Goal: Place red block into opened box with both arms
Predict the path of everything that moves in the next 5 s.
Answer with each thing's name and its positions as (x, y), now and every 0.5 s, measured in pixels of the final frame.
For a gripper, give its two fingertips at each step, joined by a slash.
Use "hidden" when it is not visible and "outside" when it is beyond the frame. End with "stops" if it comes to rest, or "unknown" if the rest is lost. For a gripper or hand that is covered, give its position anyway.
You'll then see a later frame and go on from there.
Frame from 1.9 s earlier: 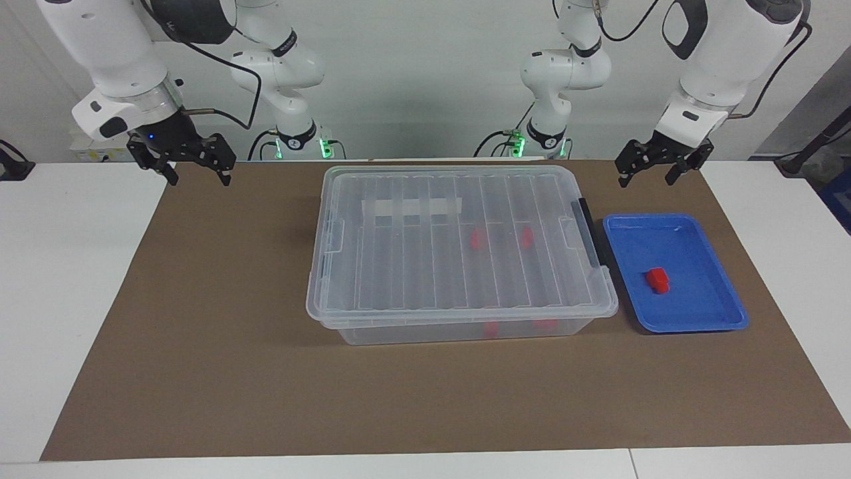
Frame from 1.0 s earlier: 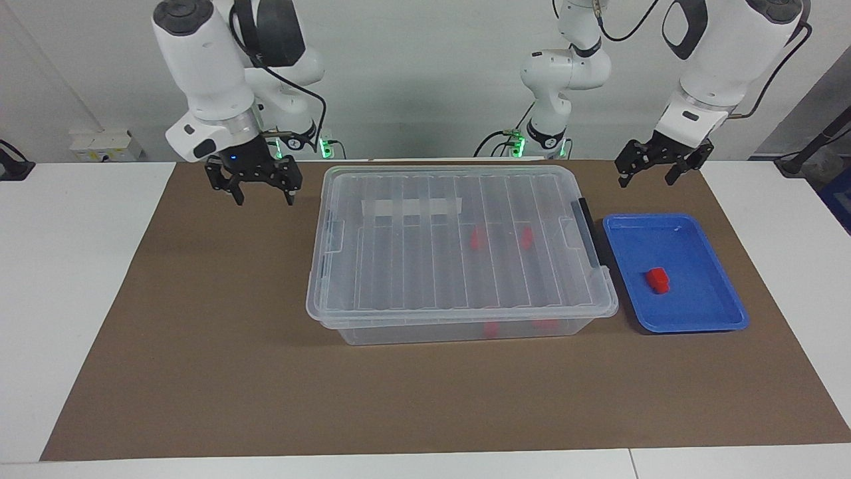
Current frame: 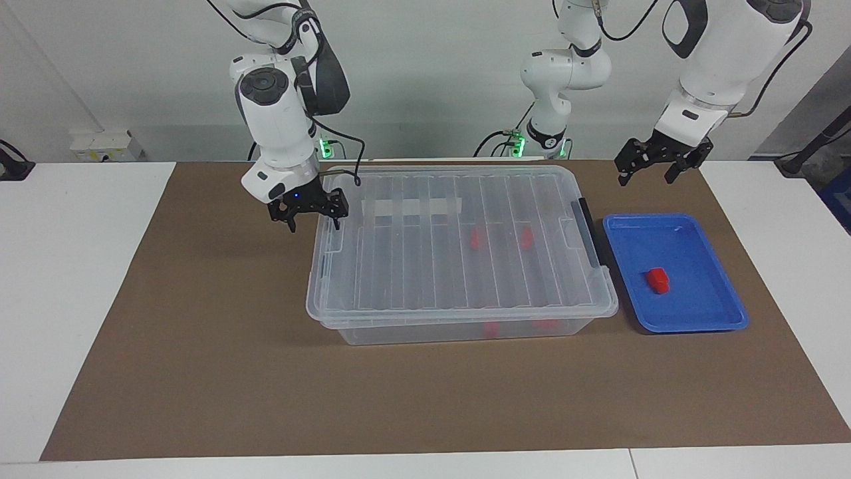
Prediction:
clear plastic lid: (453, 239) (453, 239) (448, 239) (432, 239) (412, 239) (399, 240) (384, 241) (372, 241) (361, 242) stops
red block: (657, 279) (657, 279) (657, 279) (657, 279) (657, 279) (657, 279) (657, 279) (658, 280) (660, 280) (661, 271) (625, 255)
robot's left gripper: (625, 181)/(668, 178) (659, 192)/(703, 192) (665, 211)/(705, 208) (661, 235)/(697, 230) (657, 255)/(691, 248) (648, 276)/(682, 271) (645, 278)/(679, 275) (652, 279)/(674, 277) (654, 279)/(666, 278) (666, 265)/(680, 265) (607, 252)/(621, 249)
robot's right gripper: (296, 231)/(336, 229) (288, 235)/(328, 234) (277, 237)/(317, 237) (262, 240)/(303, 241) (243, 241)/(284, 244) (231, 241)/(271, 246) (212, 241)/(253, 247) (195, 240)/(236, 245) (189, 237)/(229, 243) (185, 234)/(227, 240) (175, 222)/(219, 228)

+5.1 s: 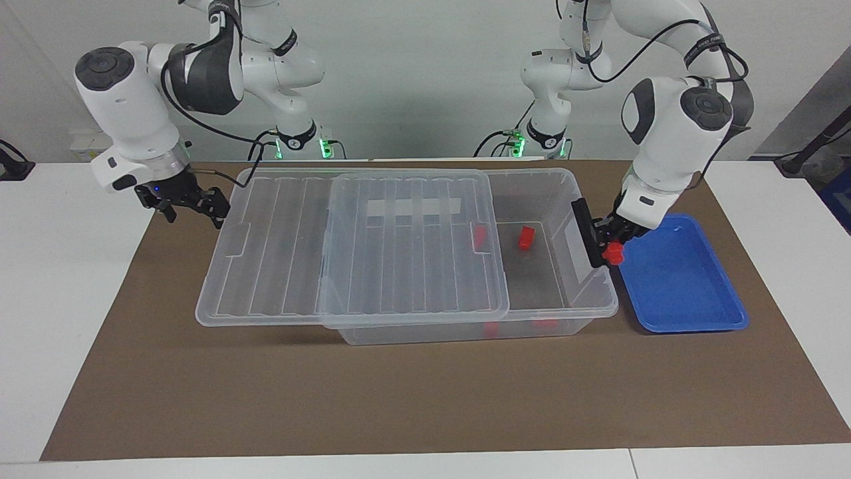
red block: (613, 251) (583, 235) (543, 241) (533, 251) (525, 264) (523, 271) stops
robot's left gripper: (598, 244)/(612, 241) (573, 235)/(587, 231) (526, 240)/(539, 237) (522, 251)/(534, 249) (515, 266)/(527, 264) (514, 274)/(526, 271) (513, 278)/(525, 276) (511, 279)/(528, 275) (504, 278)/(536, 271) (514, 263)/(549, 257) (559, 233)/(598, 230)
robot's right gripper: (173, 214)/(217, 220) (169, 188)/(214, 193) (171, 187)/(216, 192) stops

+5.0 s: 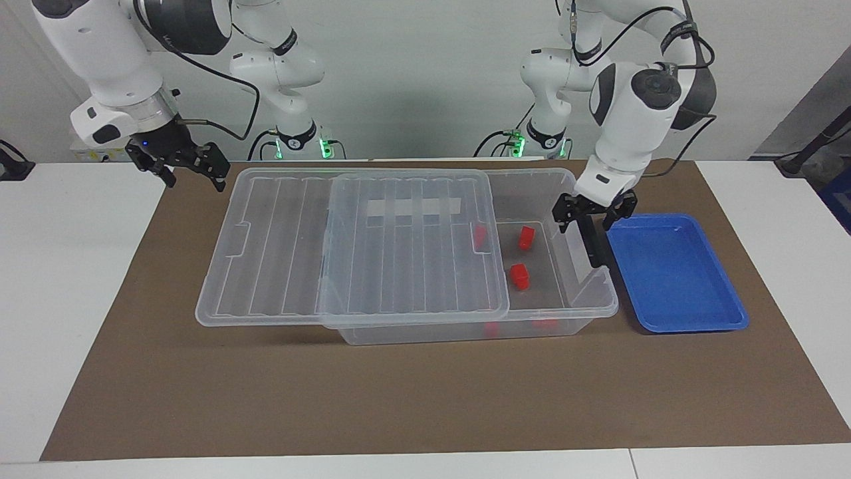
clear plastic lid: (358, 242) (358, 242) (358, 242) (358, 242) (358, 242) (358, 242) (358, 242) (371, 241) (392, 240) (405, 239) (420, 239)
robot's left gripper: (565, 231)/(605, 228) (616, 208)/(659, 209) (613, 207)/(656, 207) (630, 194)/(673, 198) (633, 199)/(677, 204) (613, 208)/(658, 213) (616, 196)/(661, 201) (618, 195)/(663, 200) (622, 195)/(668, 199) stops
robot's right gripper: (174, 184)/(220, 188) (171, 187)/(217, 190) (154, 204)/(189, 205) (152, 225)/(164, 225) (165, 257)/(165, 257) (189, 272)/(189, 272) (206, 275)/(207, 275) (225, 276)/(225, 276) (246, 275)/(247, 275) (258, 274)/(258, 274) (277, 274)/(277, 274)

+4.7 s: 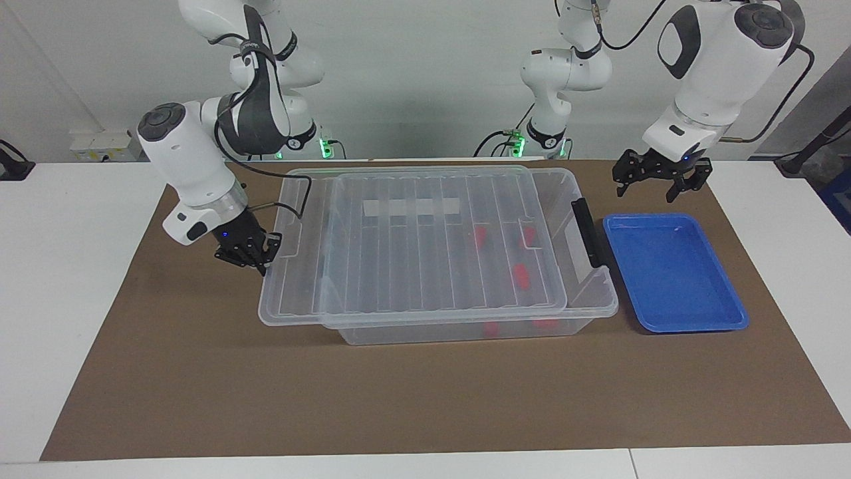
clear plastic lid: (411, 239) (426, 239) (440, 239) (449, 239) stops
robot's right gripper: (267, 274)/(268, 273) (284, 273)/(284, 273) (300, 271)/(301, 271) (307, 269)/(308, 269) (310, 269)/(310, 269) (310, 269)/(310, 269) (310, 269)/(310, 269) (274, 258)/(291, 256) (209, 217)/(255, 216) (185, 179)/(233, 180) (180, 179)/(228, 180)

